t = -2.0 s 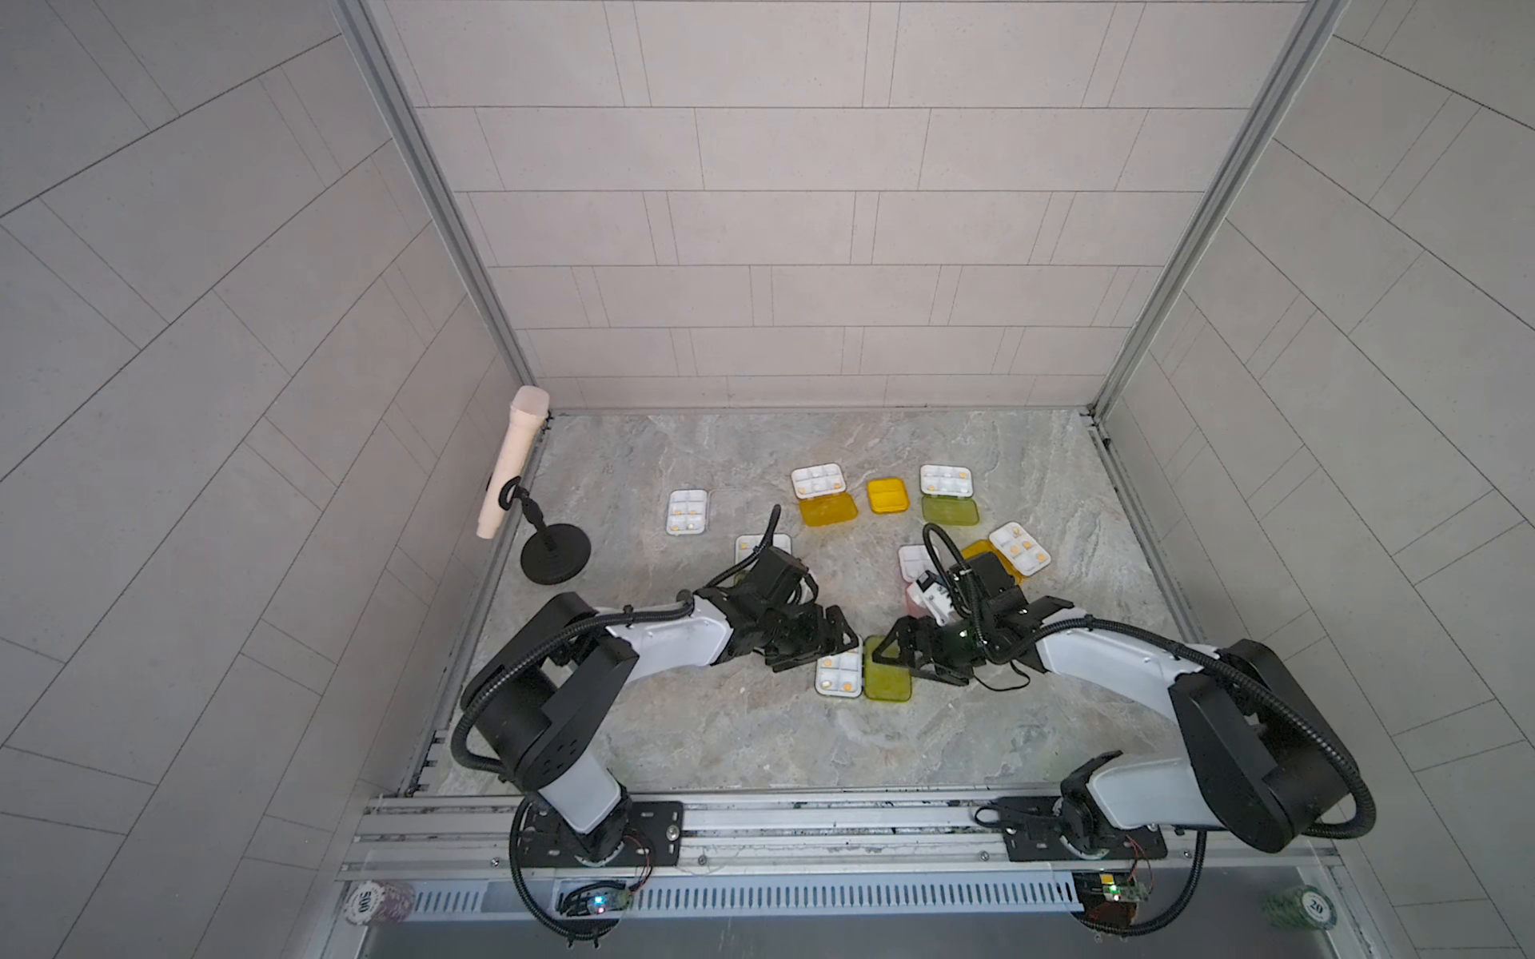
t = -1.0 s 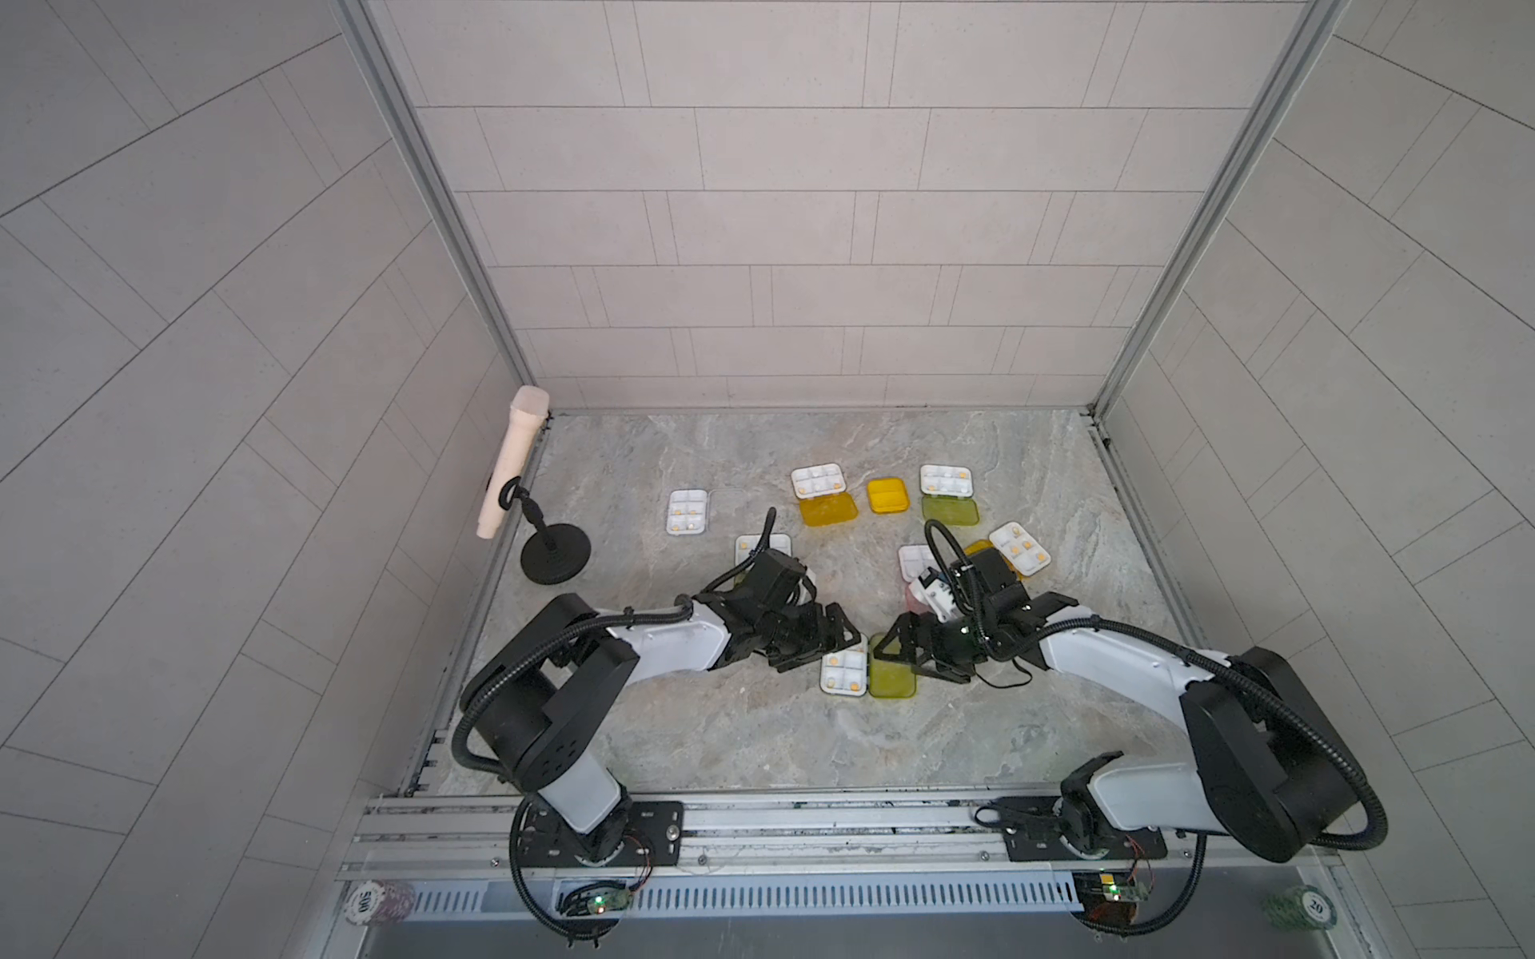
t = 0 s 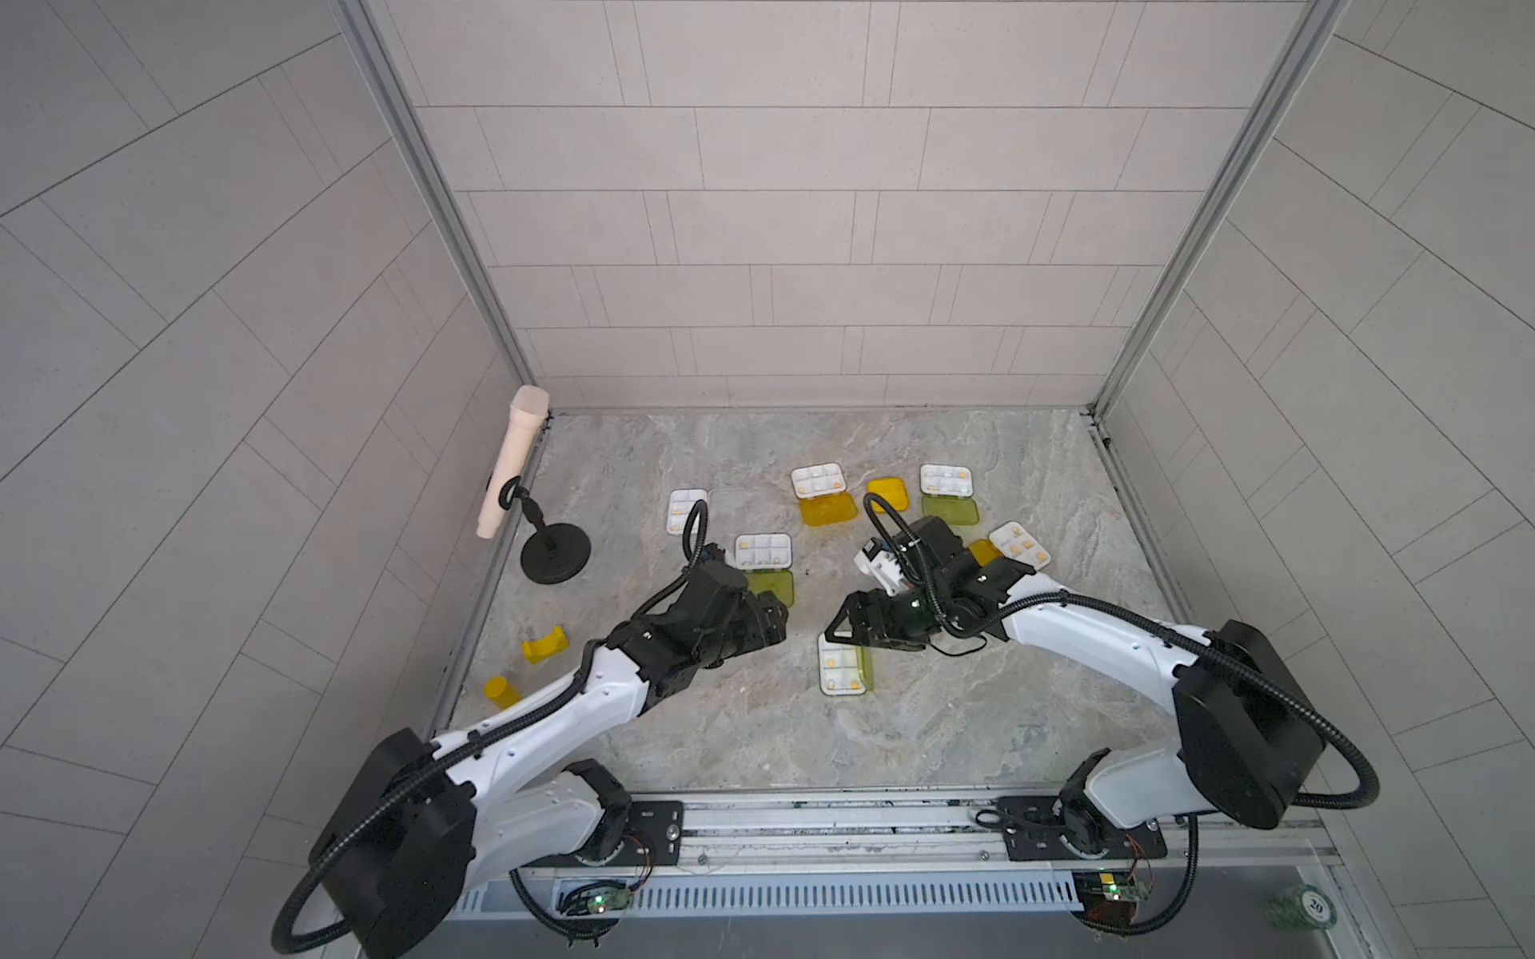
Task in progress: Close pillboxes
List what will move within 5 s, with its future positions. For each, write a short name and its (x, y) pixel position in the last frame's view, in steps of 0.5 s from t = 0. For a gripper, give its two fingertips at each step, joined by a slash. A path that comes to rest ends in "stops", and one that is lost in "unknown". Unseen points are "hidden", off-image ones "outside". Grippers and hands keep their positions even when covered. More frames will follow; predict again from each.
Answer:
left gripper: (784, 638)/(784, 614) (777, 639)/(777, 614) (773, 640)/(773, 614) (770, 640)/(770, 614) (770, 640)/(770, 614) (766, 639)/(766, 613) (762, 638)/(760, 612) (759, 637)/(756, 611) (754, 608)/(750, 583) (764, 563)/(760, 539) (783, 517)/(778, 493)
right gripper: (825, 635)/(835, 643) (827, 637)/(836, 658) (828, 641)/(839, 668) (830, 646)/(841, 675) (828, 647)/(840, 676) (825, 648)/(837, 678) (822, 649)/(834, 680) (825, 643)/(835, 671) (831, 634)/(840, 663) (839, 626)/(849, 654) (847, 622)/(857, 648)

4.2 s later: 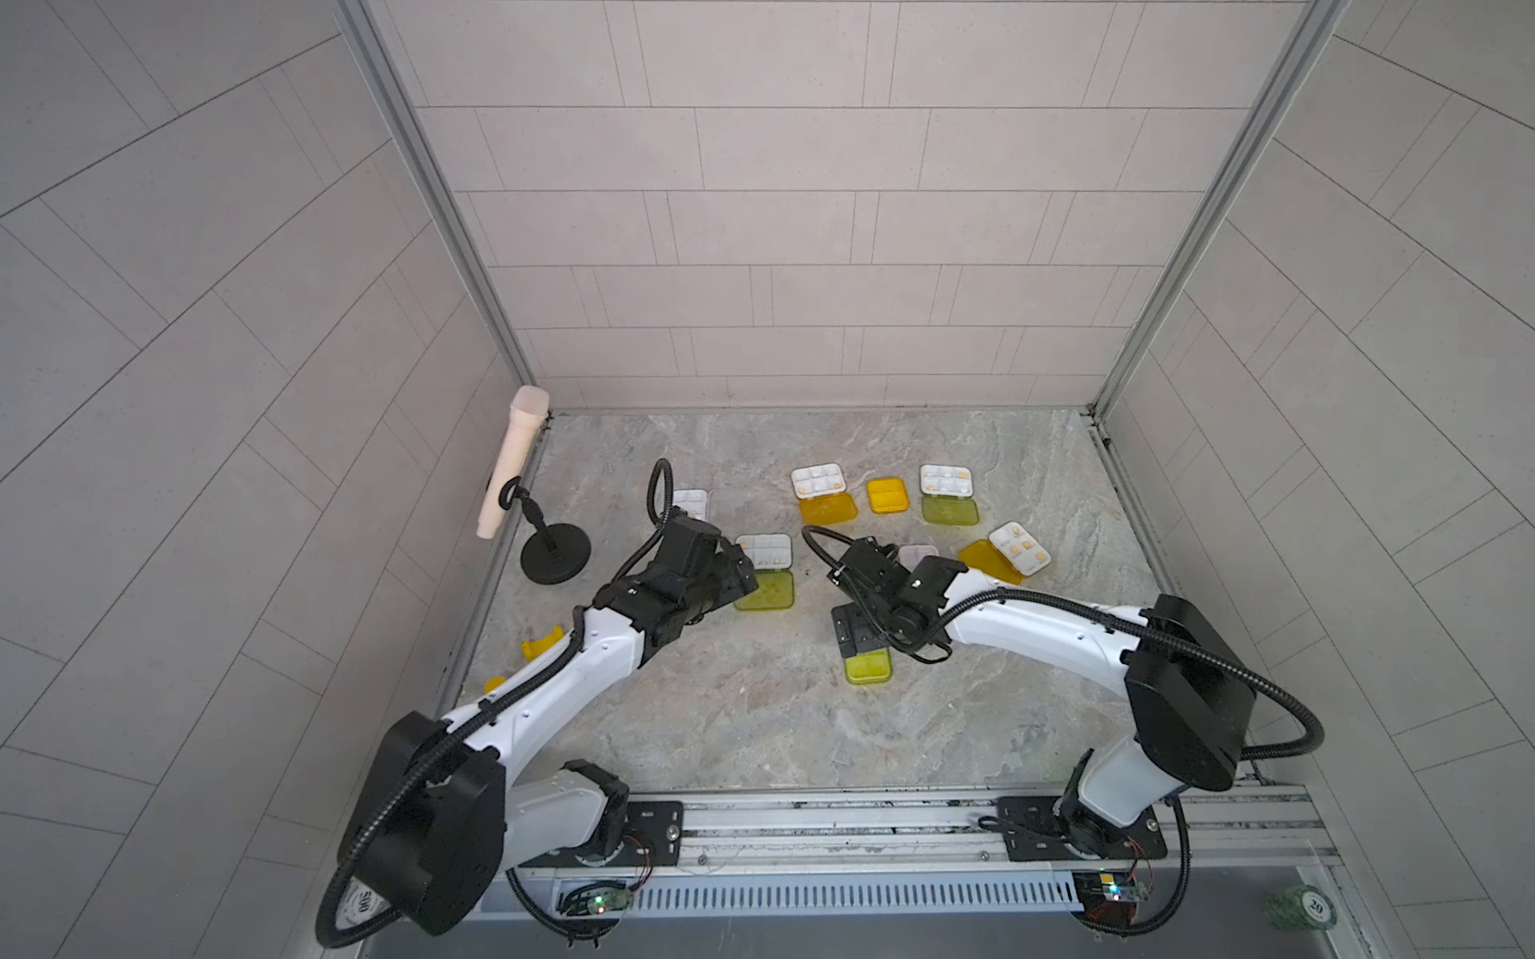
white pillbox with yellow-green lid: (763, 571) (763, 571) (763, 571) (763, 571) (764, 573) (770, 588) (777, 602) stops
left gripper: (753, 590)/(748, 566) (772, 545)/(767, 521) (788, 510)/(784, 487) (794, 519)/(792, 498) (794, 530)/(792, 509) (784, 558)/(781, 538) (773, 585)/(771, 567) (758, 606)/(755, 588) (726, 603)/(721, 581) (713, 607)/(706, 585) (715, 607)/(707, 585)
right gripper: (835, 628)/(844, 657) (843, 624)/(852, 652) (850, 622)/(860, 649) (854, 626)/(866, 655) (852, 627)/(864, 656) (842, 622)/(854, 651) (833, 618)/(845, 646) (819, 615)/(830, 643) (791, 620)/(801, 646) (779, 623)/(788, 649) (775, 623)/(784, 647)

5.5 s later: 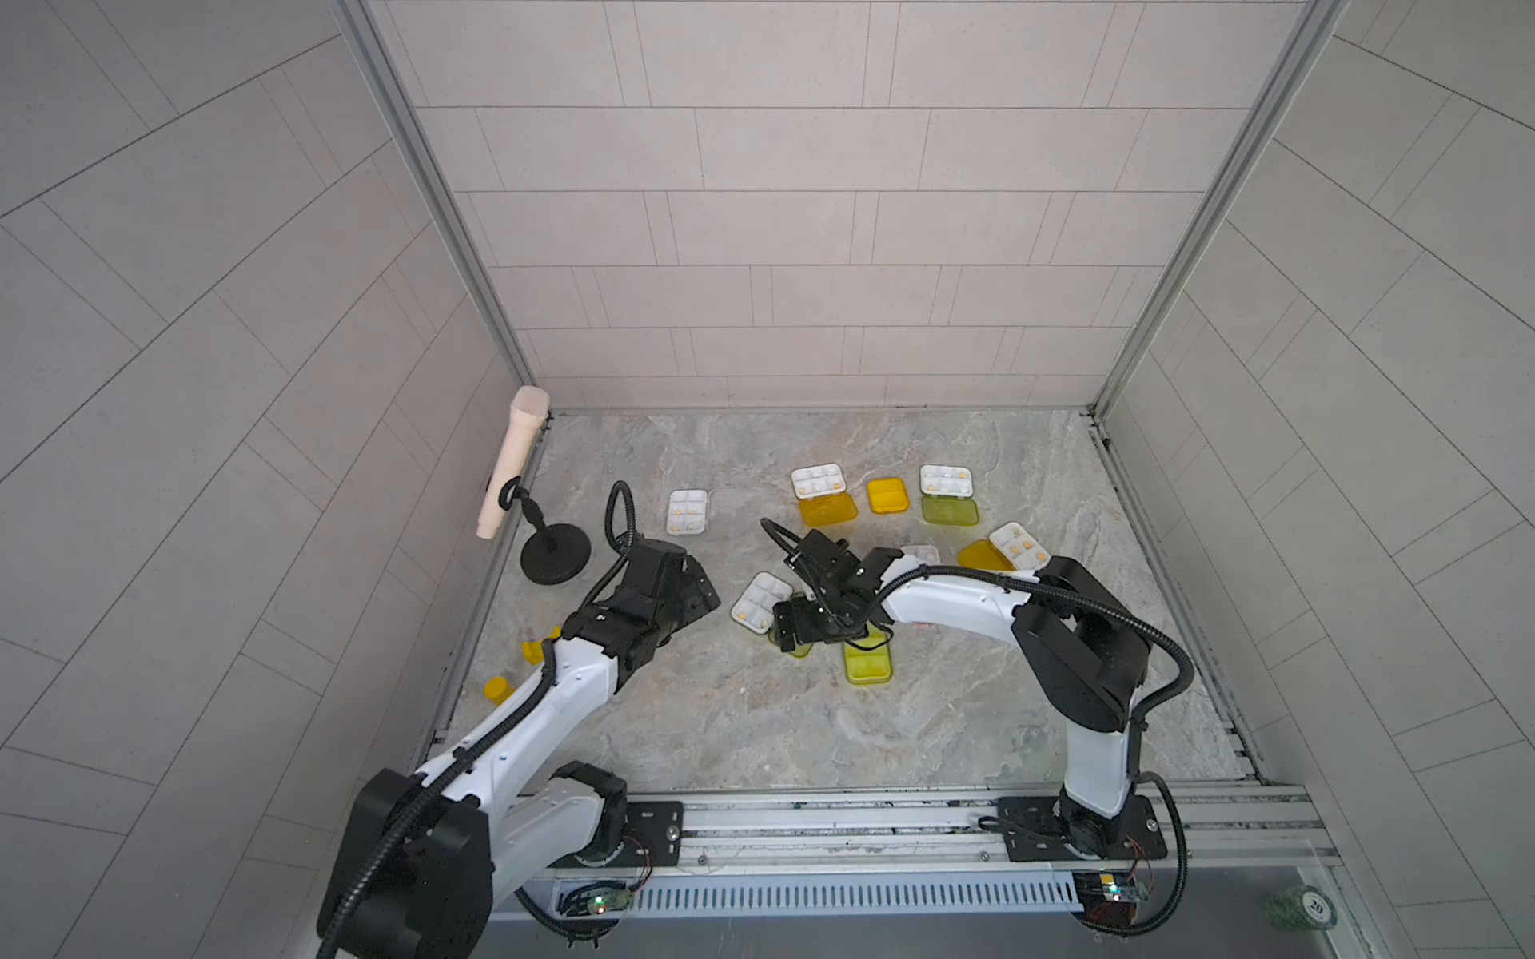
left gripper: (717, 607)/(710, 585) (724, 604)/(717, 584) (732, 598)/(725, 580) (741, 591)/(734, 576) (753, 596)/(747, 581) (768, 604)/(764, 589) stops
right gripper: (772, 623)/(782, 650) (761, 608)/(769, 632) (763, 595)/(770, 619) (788, 589)/(795, 612) (798, 582)/(803, 602) (788, 581)/(796, 598) (783, 585)/(792, 600) stops

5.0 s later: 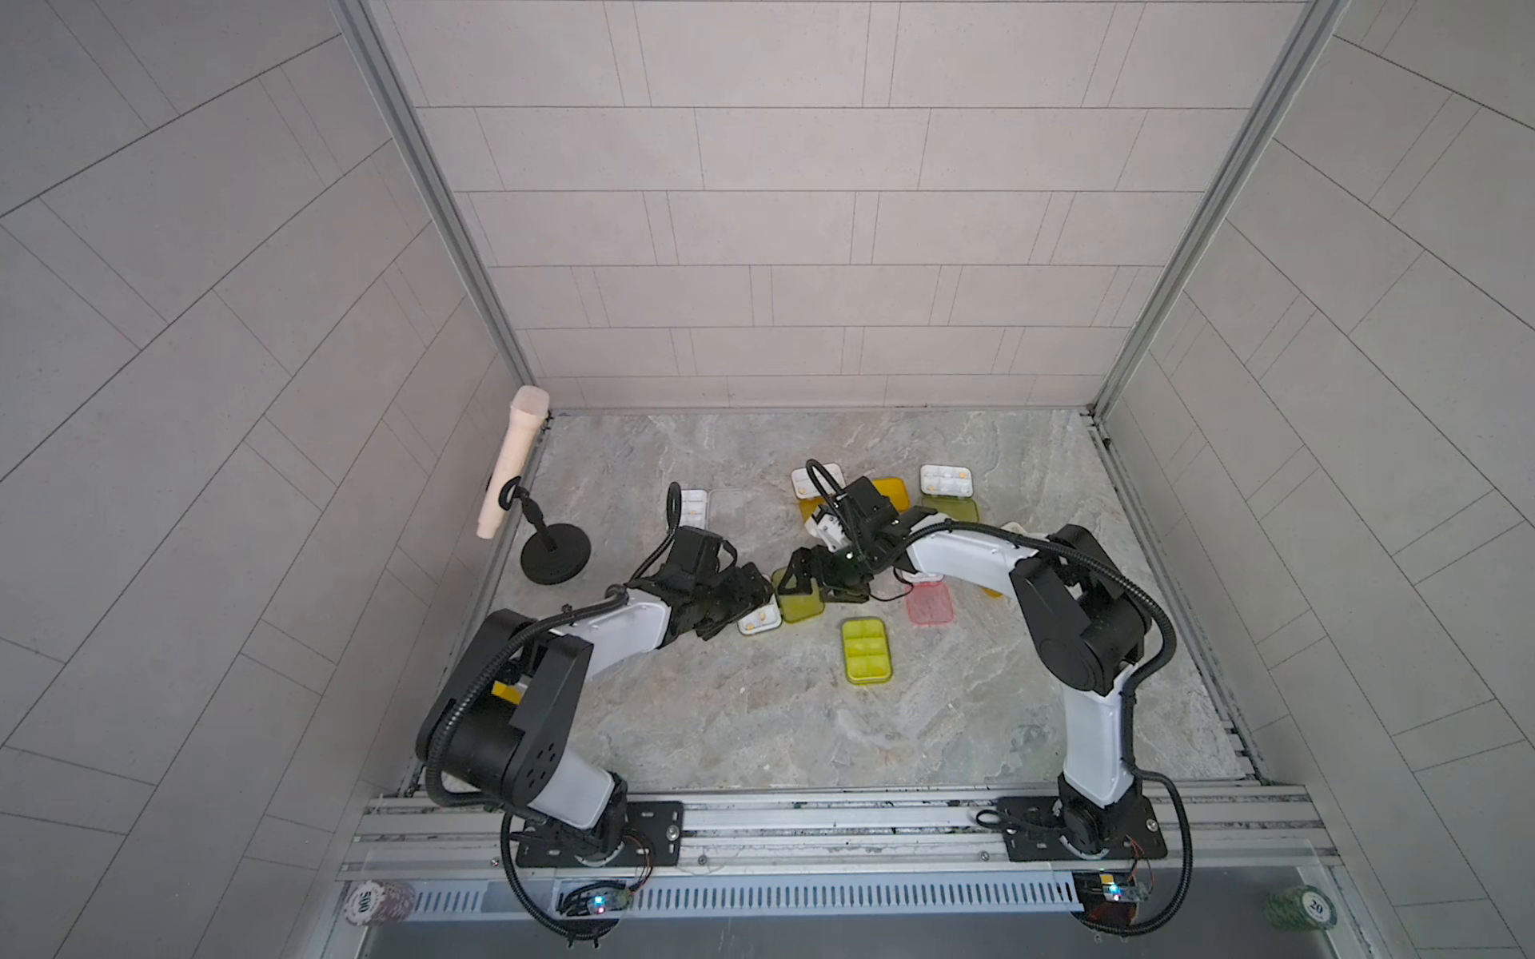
left gripper: (770, 599)/(765, 585) (770, 599)/(765, 585) (748, 590)/(746, 573) (728, 604)/(724, 582) (720, 612)/(716, 588) (718, 614)/(713, 590) (716, 614)/(711, 590) (715, 614)/(710, 590) (712, 615)/(708, 591) stops
right gripper: (777, 587)/(787, 595) (772, 590)/(782, 597) (763, 587)/(772, 595) (743, 589)/(752, 596) (736, 590)/(746, 599) (749, 582)/(757, 599) (752, 583)/(762, 606) (749, 591)/(761, 616) (739, 590)/(750, 615) (725, 588)/(734, 612) (721, 589)/(730, 613)

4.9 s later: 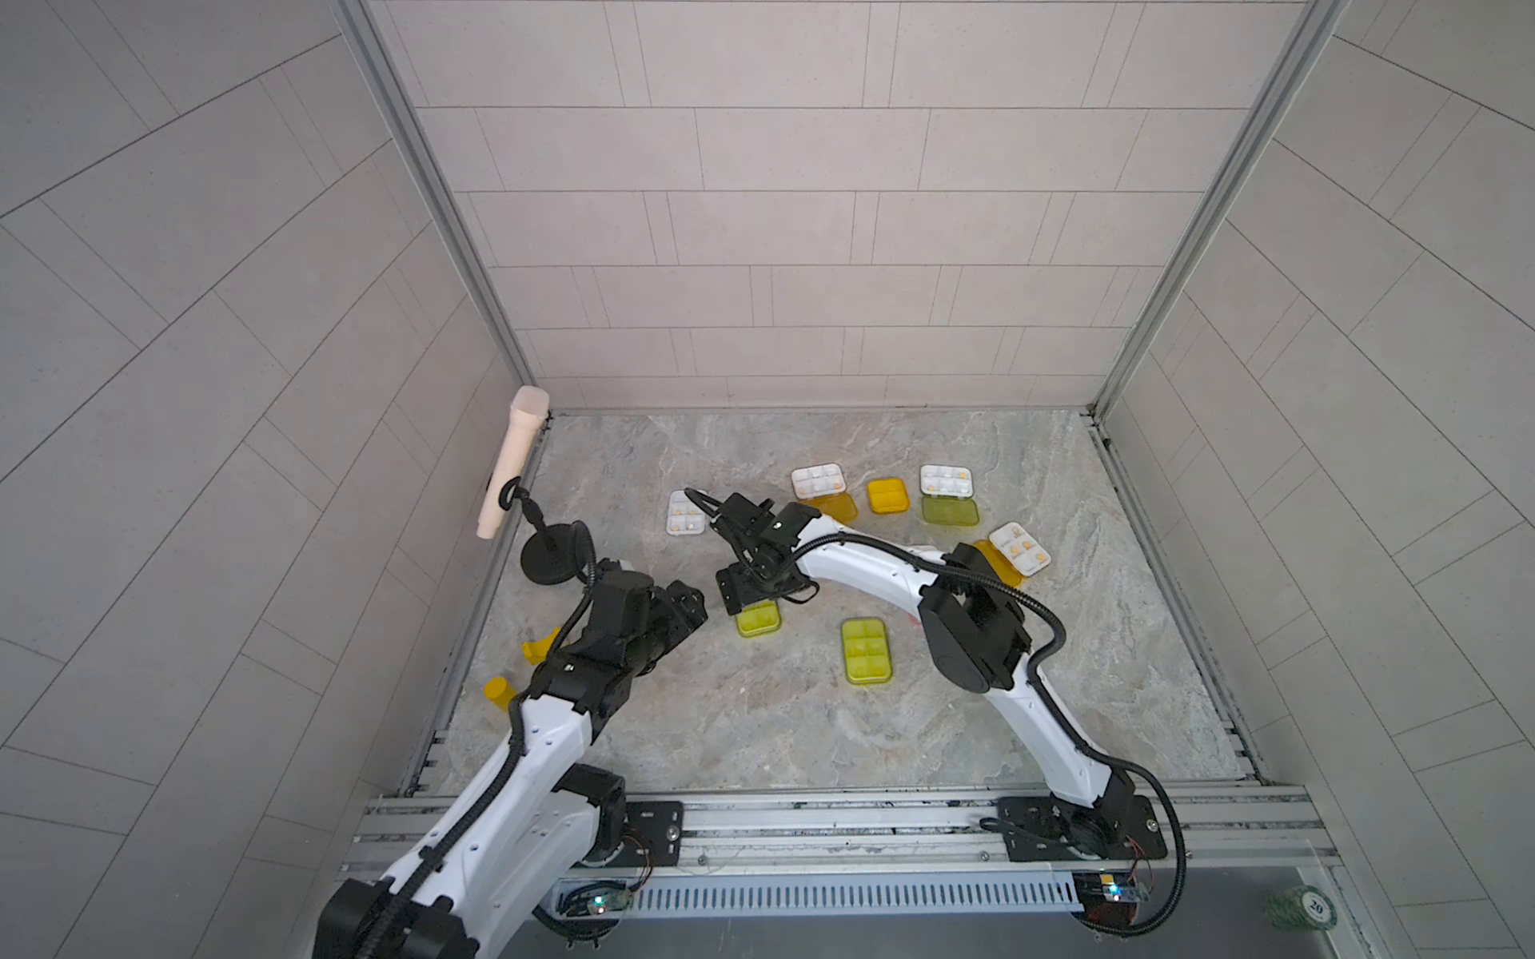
white pillbox with yellow-green lid: (756, 604) (761, 602) (780, 616) (804, 635) (811, 643) stops
left gripper: (705, 621)/(700, 595) (703, 621)/(700, 595) (706, 618)/(703, 593) (711, 615)/(707, 590) (712, 614)/(707, 590) (712, 614)/(707, 590) (712, 614)/(707, 591) (710, 616)/(705, 592) (711, 606)/(705, 583) (711, 591)/(704, 570) (712, 577)/(703, 557)
right gripper: (720, 590)/(729, 614) (723, 586)/(731, 610) (743, 596)/(749, 622) (768, 612)/(773, 640) (775, 621)/(779, 650) (777, 627)/(779, 656) (770, 624)/(774, 652) (758, 611)/(765, 638) (760, 612)/(767, 639) (765, 616)/(774, 644) (771, 620)/(780, 648)

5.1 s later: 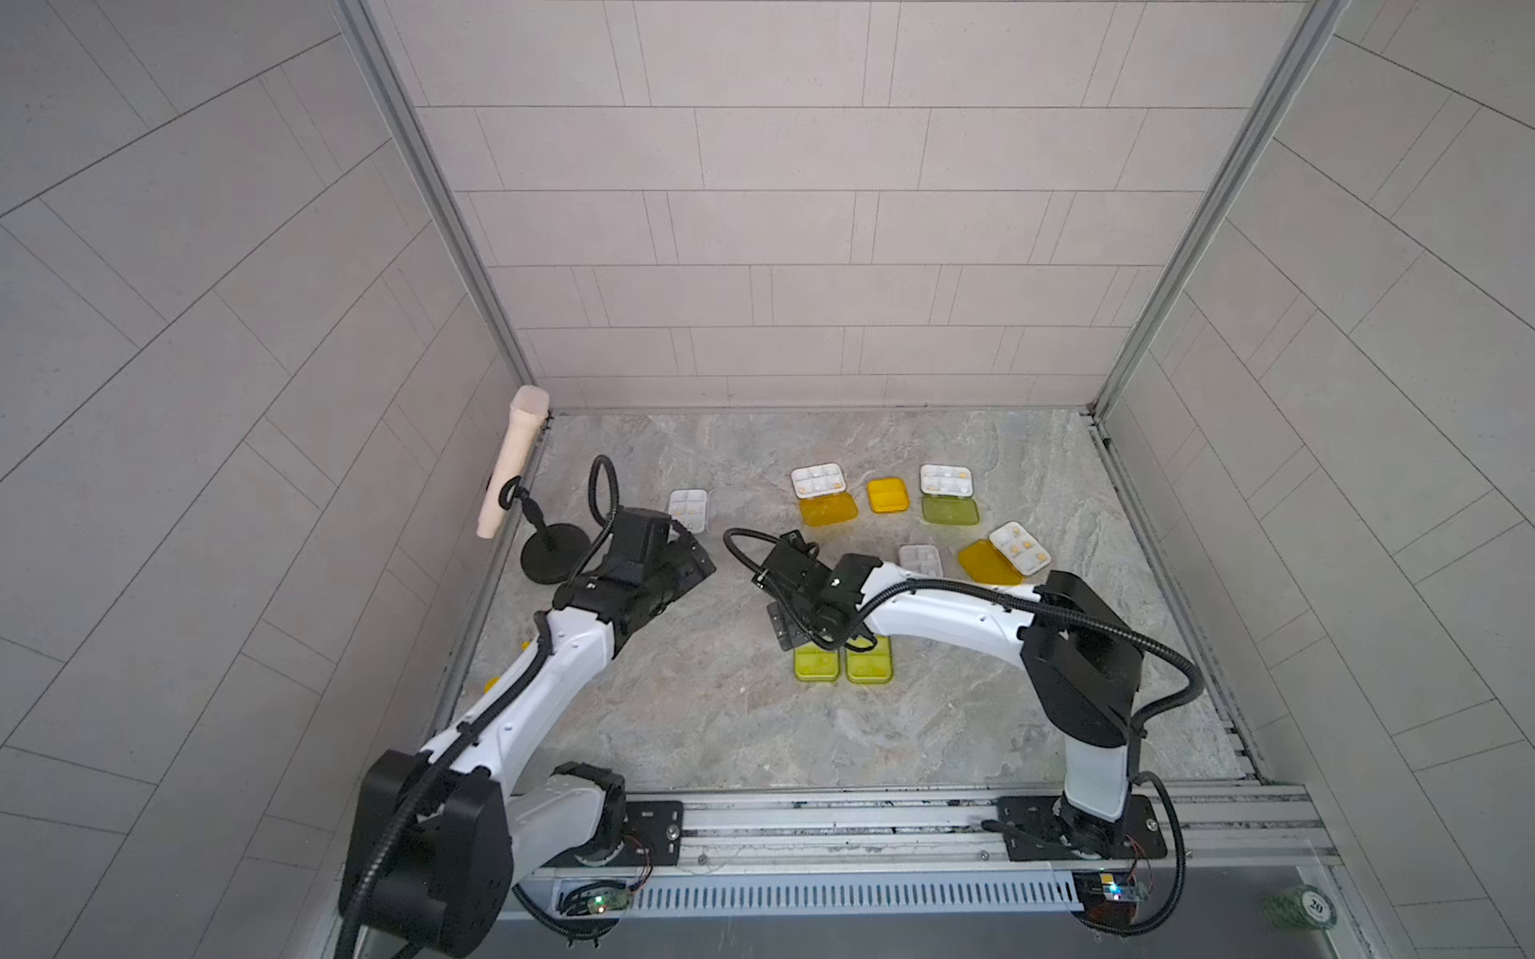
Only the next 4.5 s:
white pillbox with clear lid: (700, 511) (700, 511) (700, 511) (700, 511) (700, 511) (700, 511) (700, 511) (700, 513) (700, 530) (709, 580)
left gripper: (712, 573)/(703, 554) (720, 520)/(715, 499) (722, 518)/(719, 497) (726, 512)/(724, 493) (723, 511)/(722, 491) (719, 513)/(719, 495) (717, 515)/(717, 499) (714, 517)/(714, 500) (715, 533)/(714, 515) (727, 582)/(725, 563)
right gripper: (772, 621)/(782, 650) (809, 615)/(821, 643) stops

